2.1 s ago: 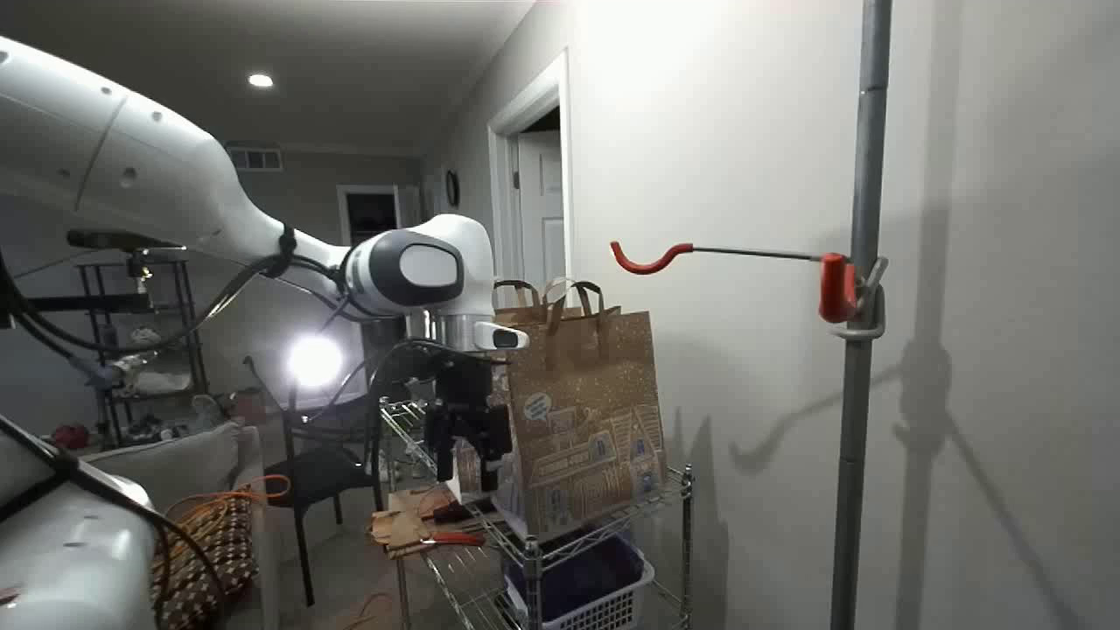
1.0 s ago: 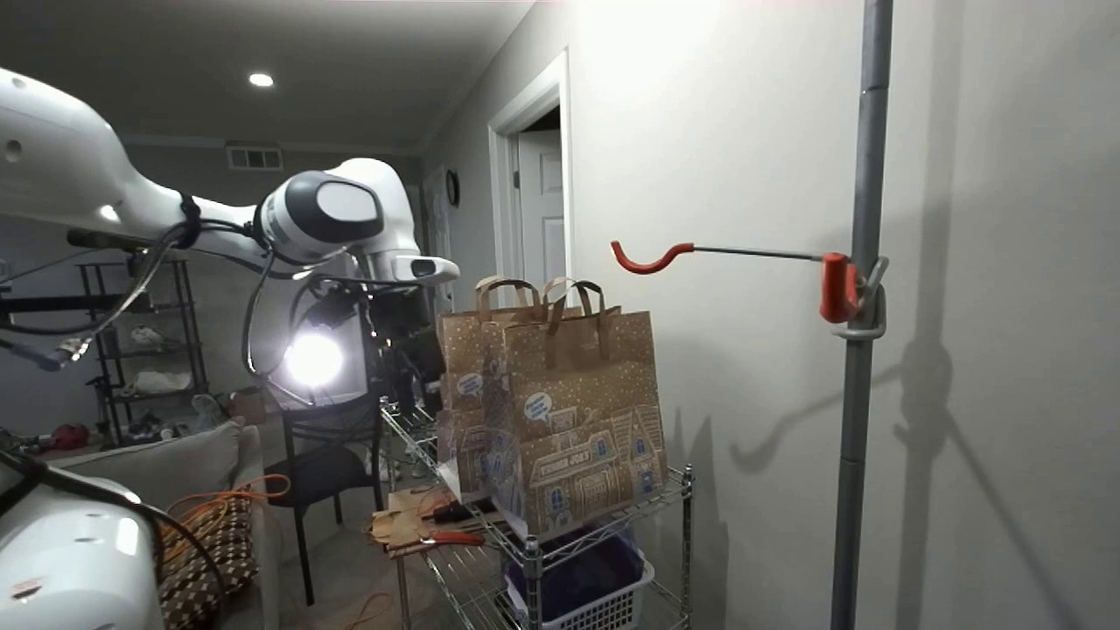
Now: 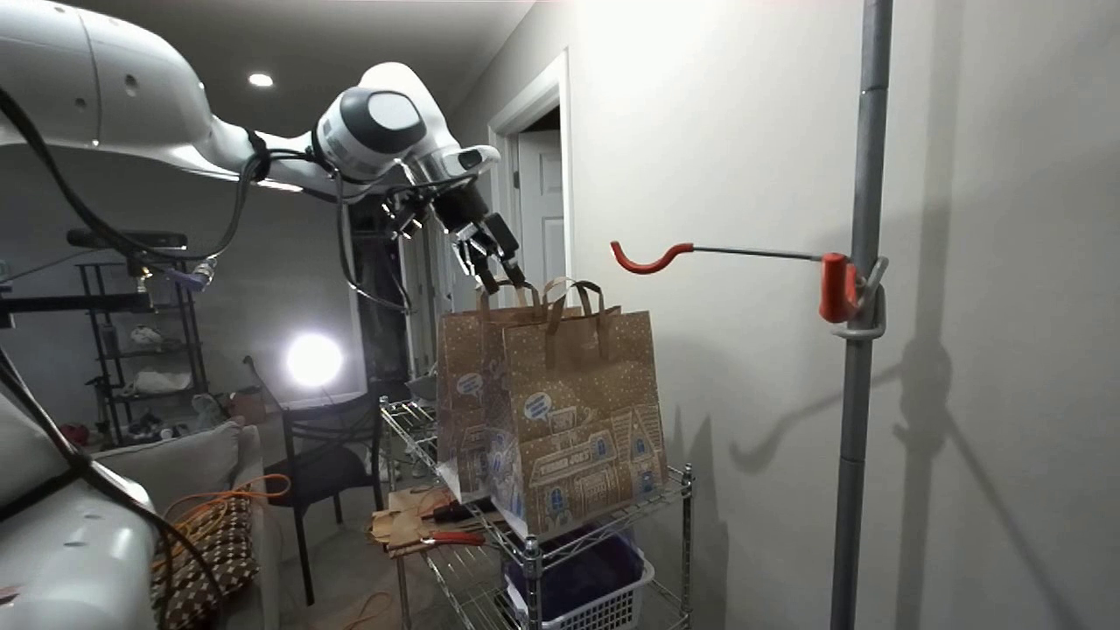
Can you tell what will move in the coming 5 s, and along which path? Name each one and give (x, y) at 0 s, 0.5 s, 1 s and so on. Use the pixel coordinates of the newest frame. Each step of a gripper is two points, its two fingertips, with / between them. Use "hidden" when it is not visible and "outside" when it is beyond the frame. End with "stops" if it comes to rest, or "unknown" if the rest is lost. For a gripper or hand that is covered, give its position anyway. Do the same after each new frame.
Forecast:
gripper: (518, 283)/(496, 292) (552, 286)/(526, 296) (556, 287)/(531, 297) (573, 275)/(547, 286) (590, 275)/(562, 282) (581, 291)/(553, 297) (582, 306)/(558, 301) (588, 290)/(564, 282) (581, 296)/(563, 282) (575, 288)/(557, 272) (559, 296)/(539, 286)

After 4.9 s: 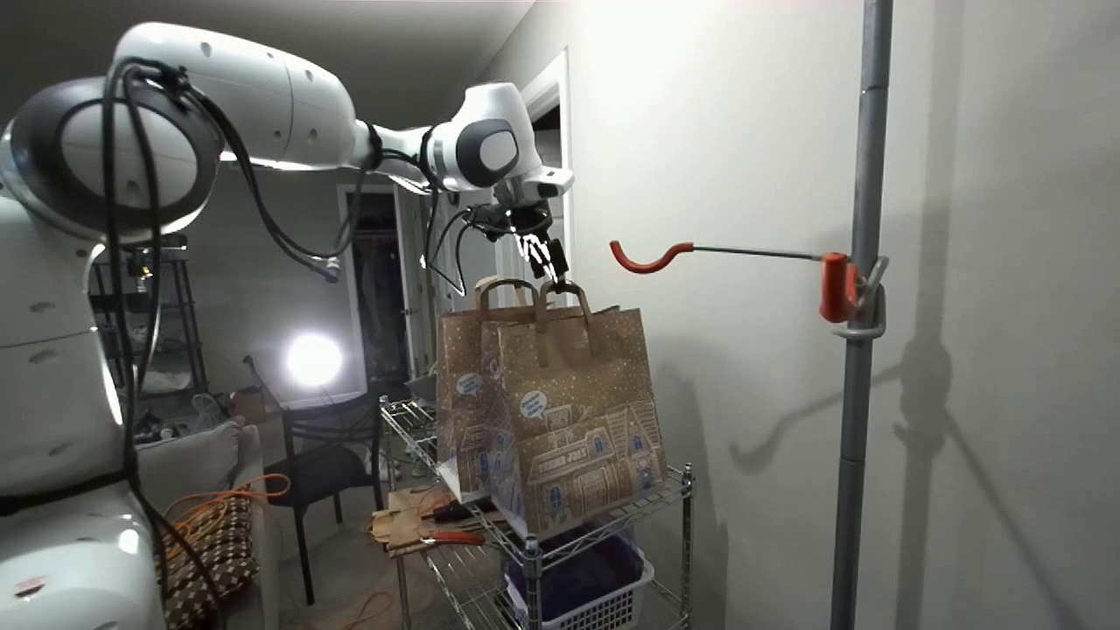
brown paper bag: (574, 416) (574, 416) (574, 416) (572, 413) (571, 409) (560, 370) (552, 366) (545, 370) (537, 374) (556, 401) (574, 427)
gripper: (561, 291)/(542, 277) (569, 295)/(546, 294) (570, 298)/(556, 298) (572, 294)/(569, 294) (574, 288)/(573, 288) (571, 240)/(570, 241) (570, 198)/(569, 199) (562, 184)/(561, 186) (542, 221)/(539, 223) (535, 232)/(532, 233) (554, 233)/(551, 235)

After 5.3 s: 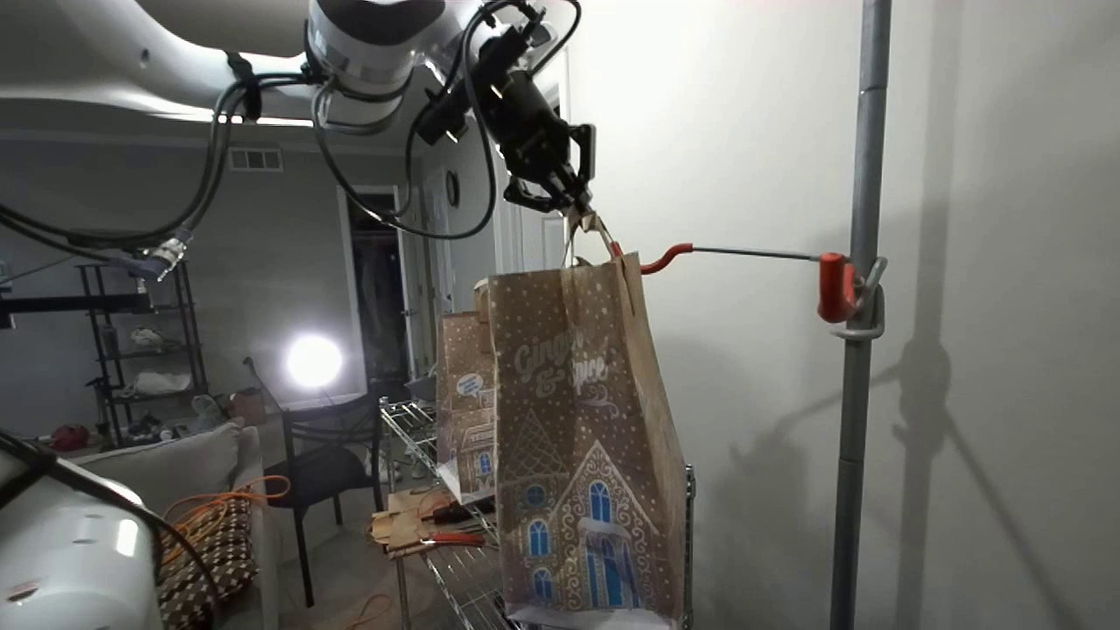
brown paper bag: (586, 445) (622, 451) (671, 456) (719, 462) (768, 473) (816, 484) (817, 480) (822, 476) (841, 475) (859, 470) (865, 477)
gripper: (595, 226)/(592, 228) (593, 227)/(590, 229) (613, 229)/(610, 232) (631, 229)/(627, 231) (665, 235)/(661, 239) (728, 227)/(723, 231) (762, 227)/(758, 231) (768, 230)/(765, 234) (787, 224)/(783, 229) (814, 213)/(810, 217) (832, 216)/(829, 220)

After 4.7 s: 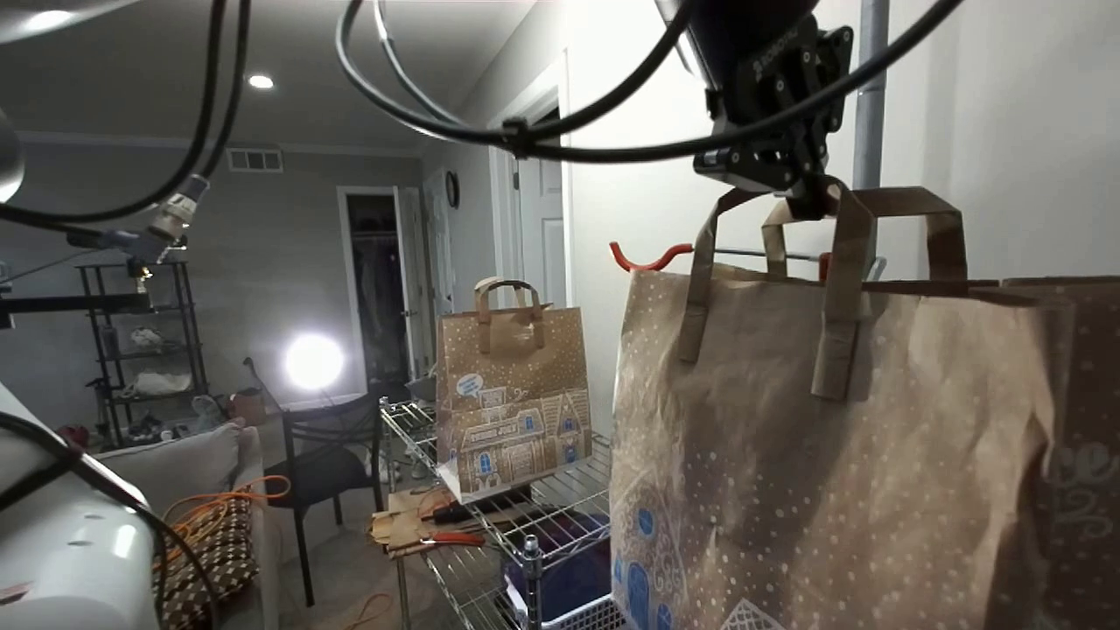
brown paper bag: (865, 469) (866, 481) (863, 488) (858, 487) (861, 488) (864, 489) (870, 488) (877, 482) (862, 473) (846, 464) (829, 459)
gripper: (815, 212)/(811, 216) (842, 224)/(839, 228) (805, 263)/(801, 266) (813, 255)/(810, 258) (802, 273)/(799, 275) (823, 287)/(819, 289) (825, 236)/(821, 238) (829, 241)/(825, 243) (824, 233)/(802, 247) (854, 168)/(794, 210) (875, 142)/(796, 199)

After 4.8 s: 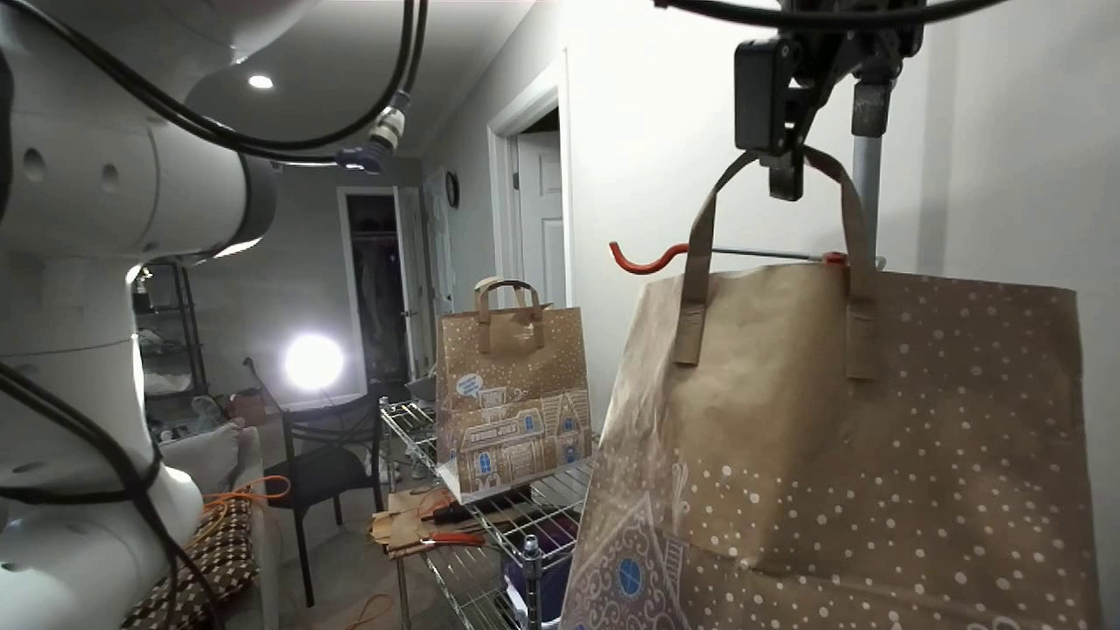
brown paper bag: (837, 459) (818, 460) (811, 463) (844, 477) (860, 485) (879, 488) (866, 489) (878, 488) (877, 488) (869, 488) (882, 490)
gripper: (865, 141)/(787, 197) (894, 142)/(812, 201) (891, 156)/(813, 212) (879, 199)/(811, 248) (959, 235)/(889, 280) (949, 229)/(869, 267) (939, 131)/(799, 177) (738, 76)/(622, 134) (593, 120)/(531, 164) (541, 171)/(492, 204) (536, 189)/(490, 217)

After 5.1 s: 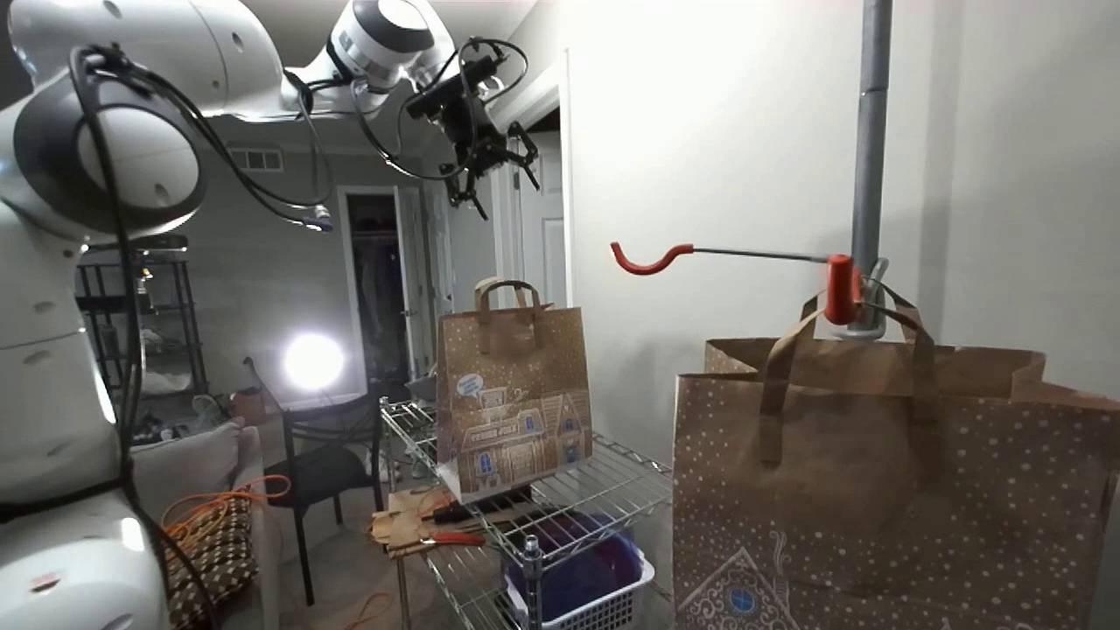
brown paper bag: (513, 396) (513, 396) (513, 395) (513, 394) (513, 393) (512, 392) (510, 392) (504, 396) (492, 404) (484, 414) (481, 426)
gripper: (536, 188)/(489, 216) (530, 241)/(488, 256) (522, 293)/(486, 292) (513, 289)/(486, 280) (505, 291)/(485, 279) (498, 299)/(486, 293) (494, 294)/(492, 293) (492, 296)/(491, 296) (485, 291)/(483, 291) (499, 267)/(496, 268) (543, 251)/(540, 251)

